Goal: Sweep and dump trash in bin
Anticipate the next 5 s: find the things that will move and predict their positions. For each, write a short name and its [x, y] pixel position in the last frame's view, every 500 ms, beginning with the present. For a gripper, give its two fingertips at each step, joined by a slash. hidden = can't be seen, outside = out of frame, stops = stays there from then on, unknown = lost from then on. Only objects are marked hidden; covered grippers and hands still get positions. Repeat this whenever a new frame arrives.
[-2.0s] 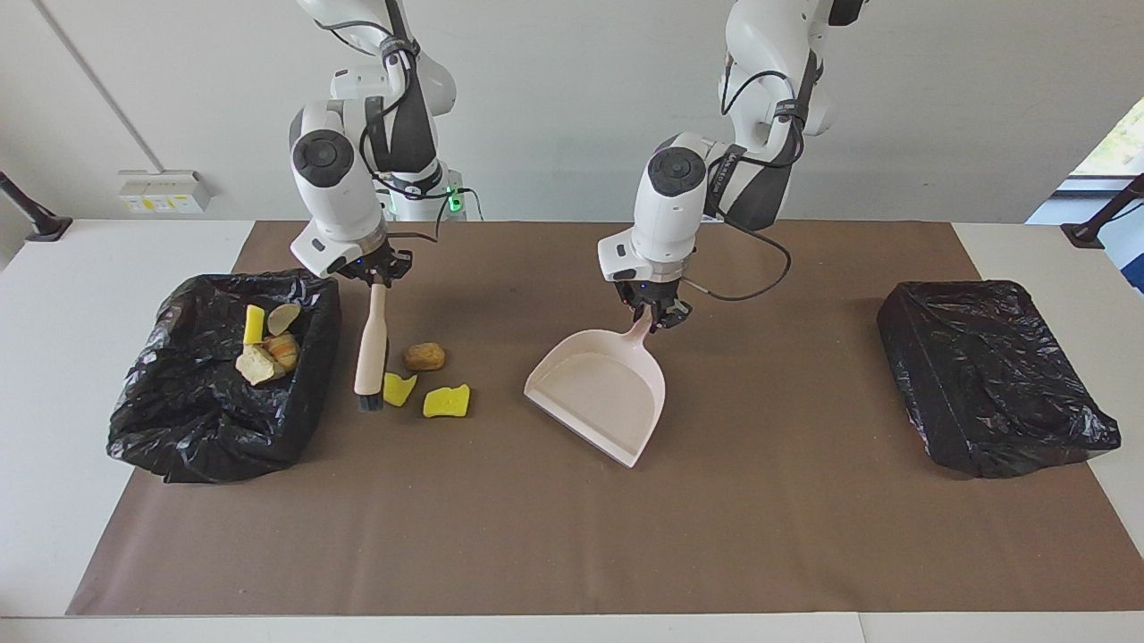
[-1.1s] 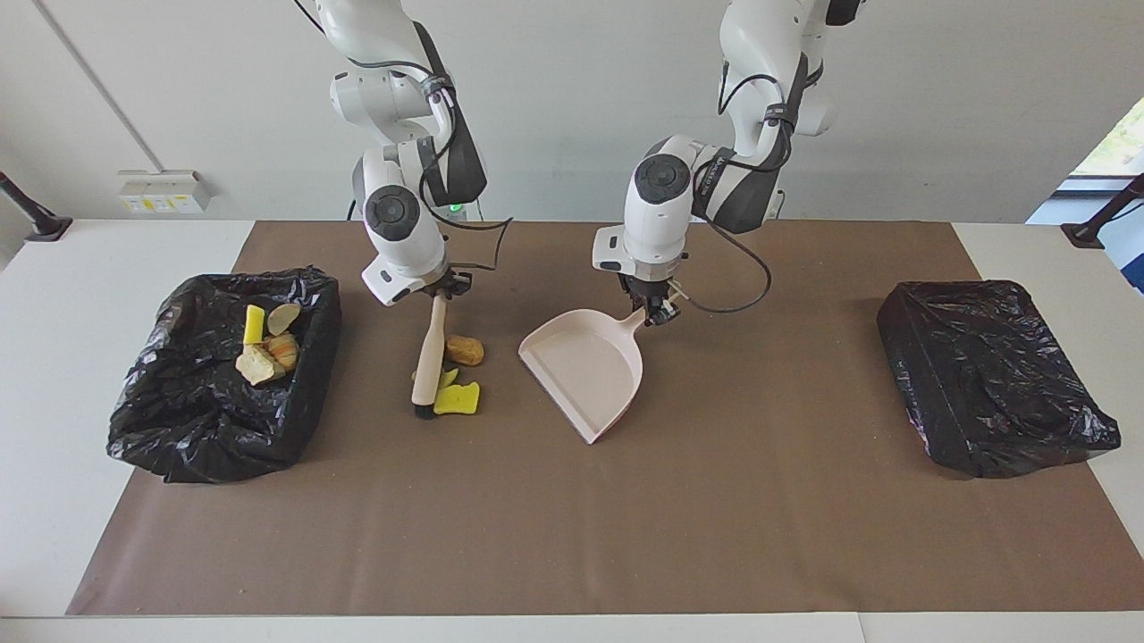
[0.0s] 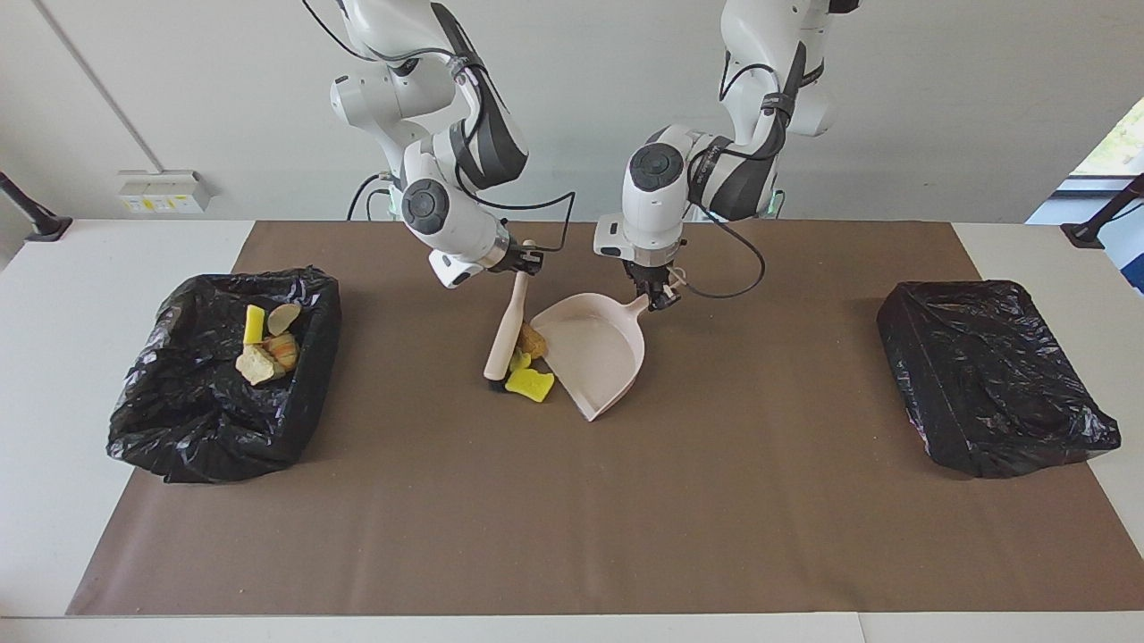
pink hand brush: [506, 329] [541, 308] [515, 333] [552, 355] [561, 334] [558, 329] [551, 317] [552, 312] [558, 312] [561, 312] [546, 306]
pink dustpan: [592, 350] [592, 350] [592, 350] [592, 350] [592, 350] [592, 350] [592, 350] [593, 350] [594, 350] [597, 351] [619, 355]
yellow sponge piece: [518, 359] [564, 348] [558, 341] [560, 335] [563, 320] [561, 318] [562, 313] [570, 316] [580, 327] [585, 337] [602, 340]
yellow sponge piece: [529, 384] [568, 384] [570, 384] [576, 377] [583, 361] [582, 362] [579, 368] [579, 368] [580, 368] [582, 369] [602, 373]
brown potato-like lump: [531, 341] [608, 350] [610, 350] [610, 349] [613, 345] [613, 345] [615, 345] [617, 347] [617, 347] [620, 347] [643, 352]
robot's right gripper: [520, 270]/[531, 271] [550, 246]/[562, 246] [502, 276]/[515, 275] [528, 304]/[540, 300] [530, 277]/[542, 272] [531, 276]/[543, 272] [527, 257]/[540, 254] [536, 250]/[549, 247] [549, 253]/[562, 250] [553, 252]/[566, 250] [538, 246]/[551, 245]

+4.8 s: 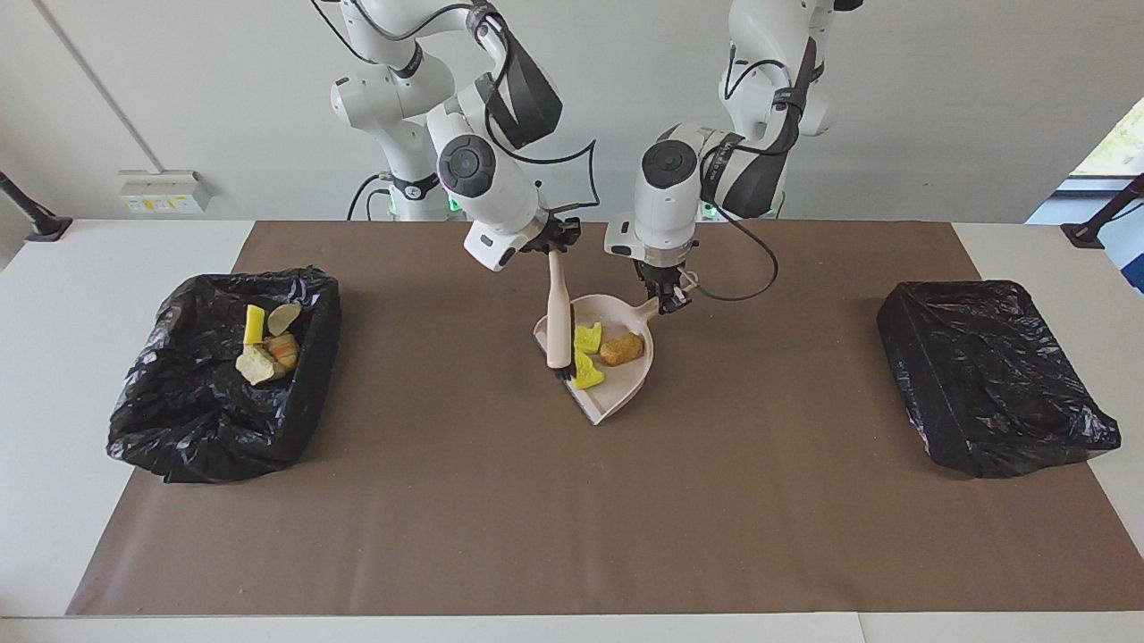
pink hand brush: [560, 311] [526, 299] [553, 285] [571, 276] stops
pink dustpan: [599, 352] [648, 361] [766, 375] [909, 338] [1004, 320] [1059, 327] [1095, 328] [1109, 315] [1097, 307] [960, 333] [829, 366]
yellow sponge piece: [586, 338] [625, 345] [738, 355] [876, 317] [970, 295] [1016, 301] [1013, 313] [1014, 323] stops
yellow sponge piece: [584, 370] [628, 379] [743, 389] [876, 347] [965, 323] [978, 336] [972, 351] [972, 354] [972, 354] hidden [972, 354]
brown potato-like lump: [622, 348] [673, 357] [791, 373] [929, 343] [1024, 324] [1029, 332] [1005, 364] [999, 373] stops
robot's left gripper: [654, 301]/[664, 312] [707, 305]/[719, 317] [837, 320]/[850, 332] [990, 300]/[1003, 314] [1111, 278]/[1123, 291] outside outside outside outside [1050, 261]/[1067, 275] [887, 291]/[905, 302]
robot's right gripper: [549, 250]/[562, 248] [529, 236]/[543, 237] [556, 228]/[568, 229] [572, 231]/[584, 231] [569, 232]/[580, 232] [567, 232]/[590, 233] [551, 237]/[596, 239] [503, 243]/[554, 246] [420, 241]/[476, 246] [364, 229]/[422, 238] [308, 201]/[367, 212]

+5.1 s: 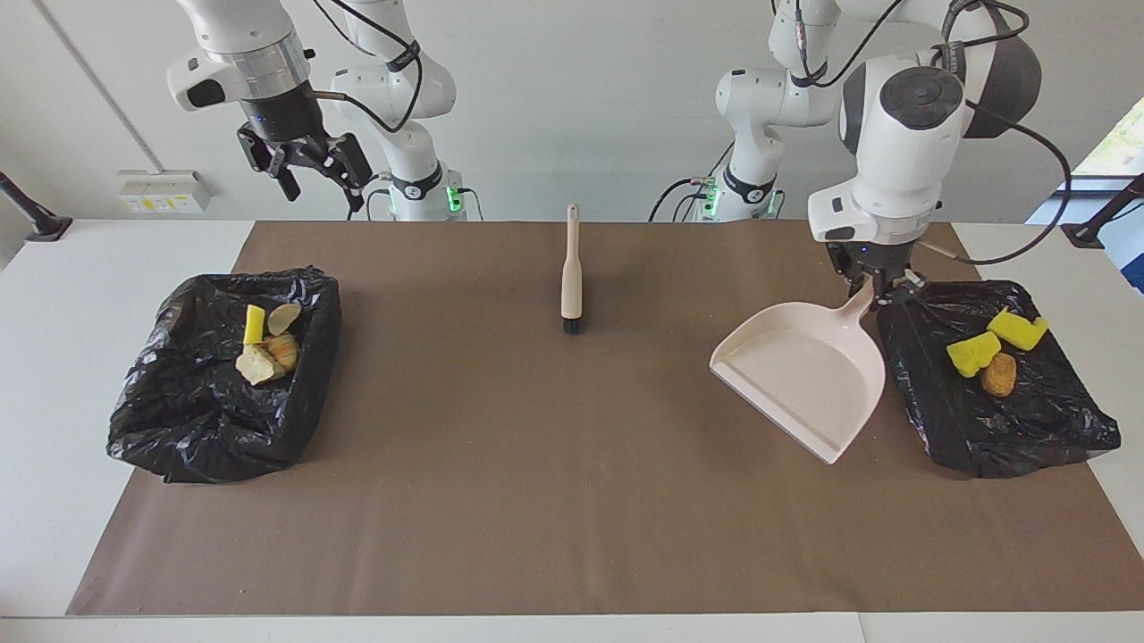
pink dustpan: [806, 372] [683, 415] [633, 442] [604, 458] [569, 457] stops
robot's left gripper: [855, 296]/[874, 307] [715, 334]/[734, 341] [644, 363]/[662, 368] [607, 383]/[625, 385] [568, 390]/[585, 392] [555, 386]/[586, 386] [567, 376]/[621, 378] [678, 341]/[739, 350] [822, 280]/[893, 293] [882, 234]/[955, 247] [882, 211]/[954, 223]
robot's right gripper: [294, 197]/[353, 207] [276, 182]/[337, 190] [278, 182]/[344, 181] [248, 202]/[314, 204] stops

